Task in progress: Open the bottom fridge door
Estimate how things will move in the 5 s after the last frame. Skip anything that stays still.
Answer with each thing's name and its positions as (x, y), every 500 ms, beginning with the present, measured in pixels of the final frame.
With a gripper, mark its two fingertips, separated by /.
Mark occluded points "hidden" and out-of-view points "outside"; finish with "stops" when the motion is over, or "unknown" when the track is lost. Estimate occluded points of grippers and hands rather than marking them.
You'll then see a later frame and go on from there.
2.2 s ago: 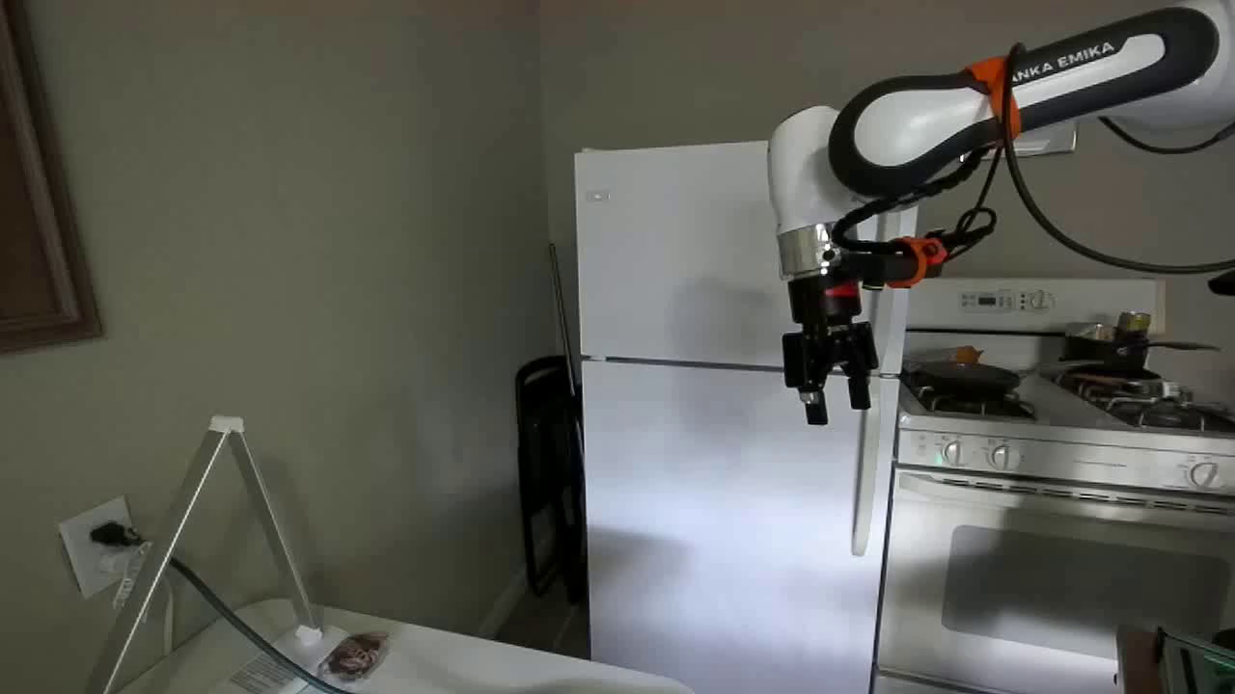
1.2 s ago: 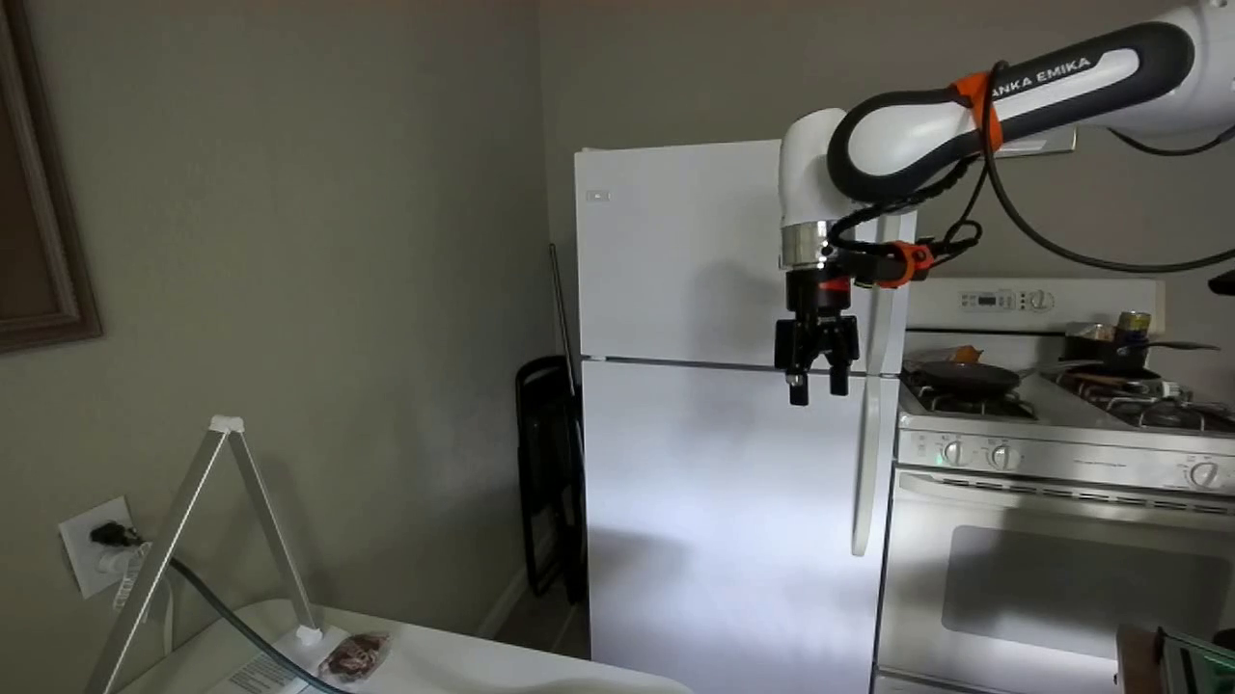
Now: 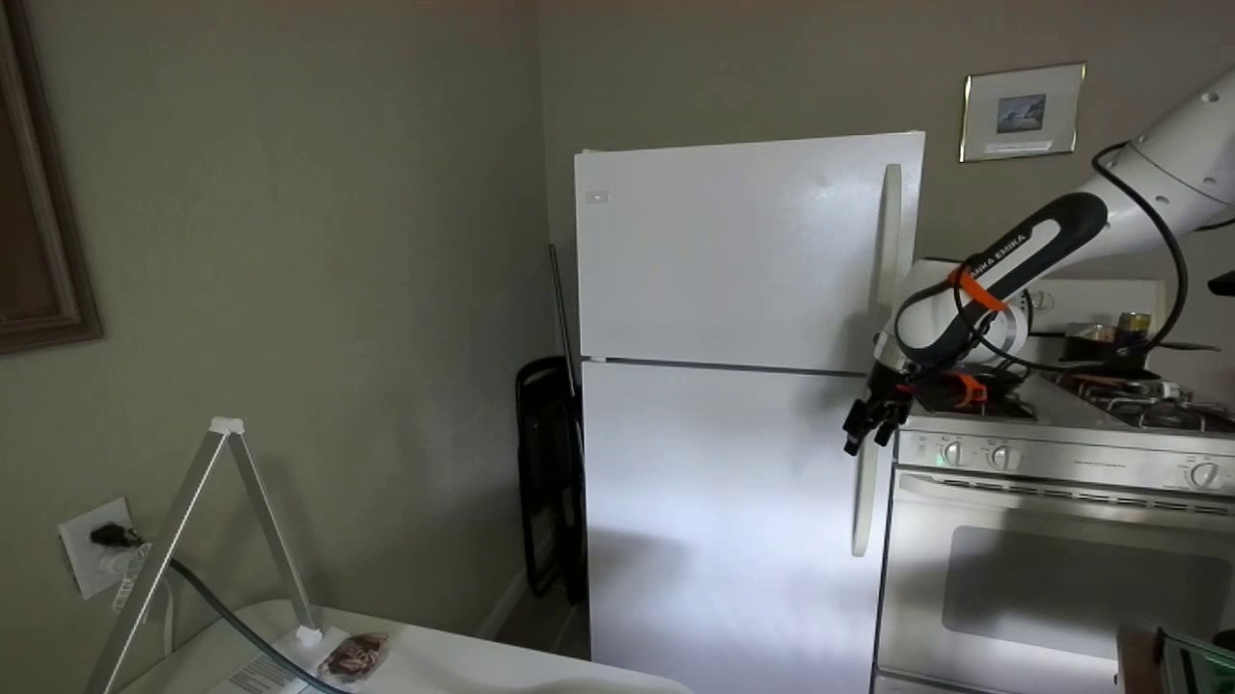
gripper: (876, 442)/(849, 452) (901, 460)/(875, 472) (905, 459)/(883, 471) (914, 450)/(899, 463) (896, 448)/(884, 460) (888, 454)/(876, 464) (882, 454)/(872, 464) (904, 462)/(891, 475) (898, 468)/(882, 477) (897, 467)/(880, 476) (881, 453)/(865, 461)

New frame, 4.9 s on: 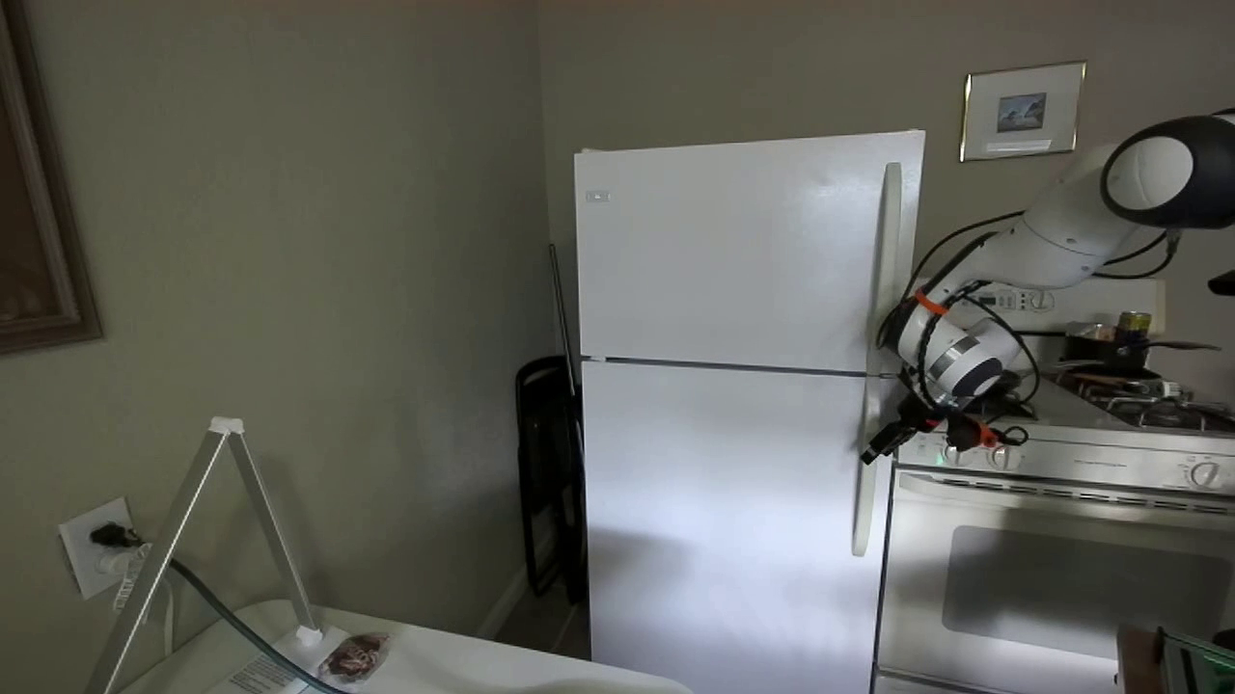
gripper: (882, 454)/(865, 463) (876, 447)/(862, 456) (864, 446)/(850, 453) (868, 451)/(858, 460) (878, 459)/(871, 469) (872, 504)/(870, 512) (882, 538)/(870, 545) (906, 509)/(888, 514) (904, 455)/(882, 461) (888, 429)/(863, 433) (865, 433)/(849, 435)

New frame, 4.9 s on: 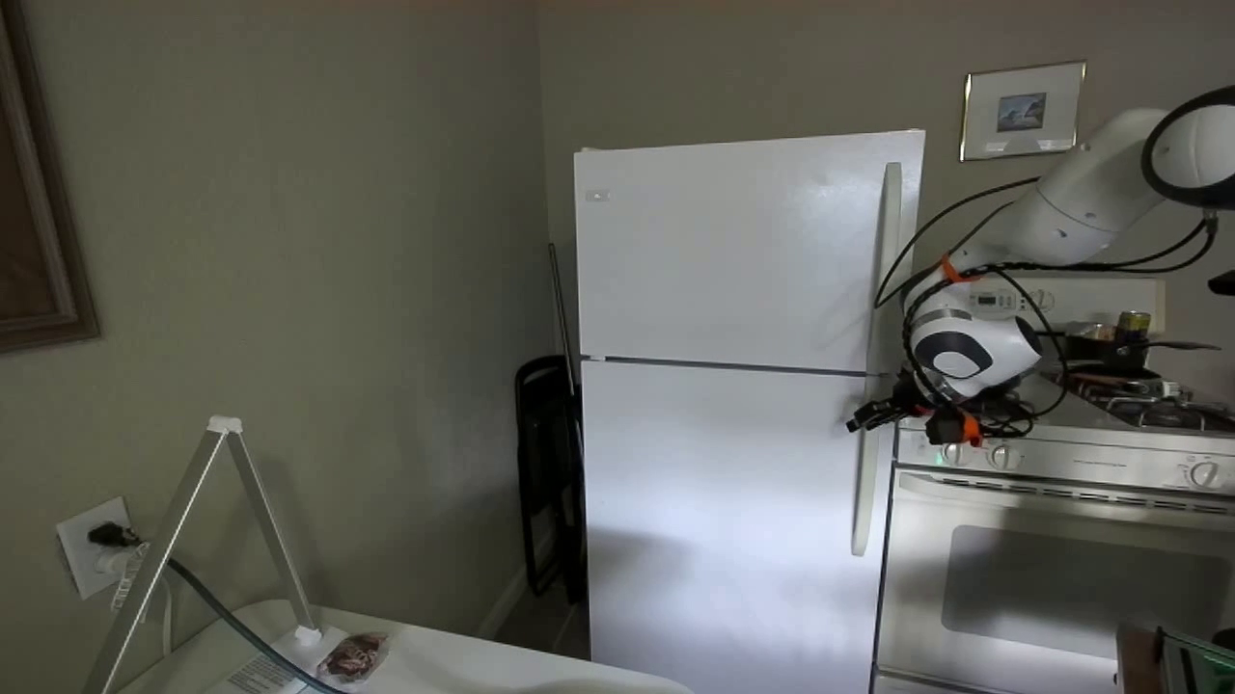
gripper: (866, 427)/(849, 429) (886, 449)/(858, 454) (881, 429)/(851, 436) (867, 437)/(850, 442) (866, 441)/(857, 444) (861, 446)/(853, 450) (861, 464)/(854, 468) (878, 530)/(867, 538) (958, 585)/(933, 611) (972, 567)/(946, 590) (937, 496)/(903, 508)

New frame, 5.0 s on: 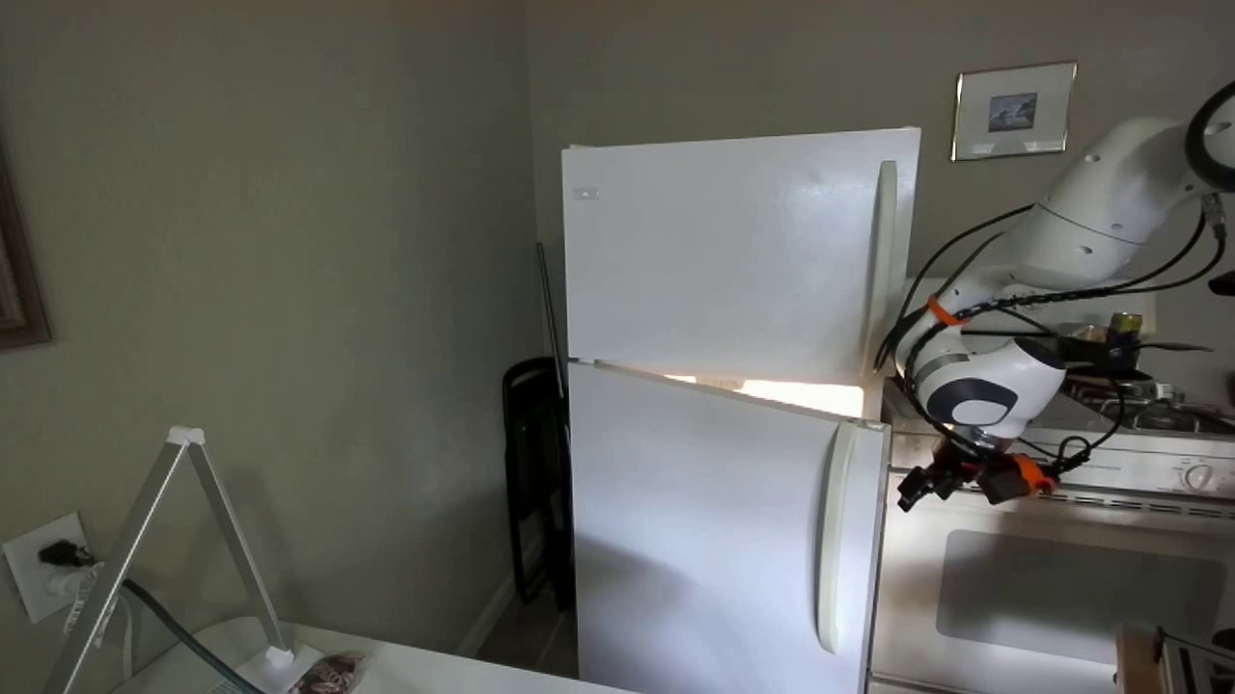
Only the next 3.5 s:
white lower fridge door: (722, 546) (723, 546) (719, 547) (700, 550) (677, 552) (661, 553) stops
gripper: (937, 496)/(903, 508) (896, 466)/(865, 471) (884, 485)/(858, 490) (848, 516)/(834, 521) (824, 548)/(825, 553) (861, 528)/(846, 538) (903, 499)/(871, 506) (908, 496)/(870, 499)

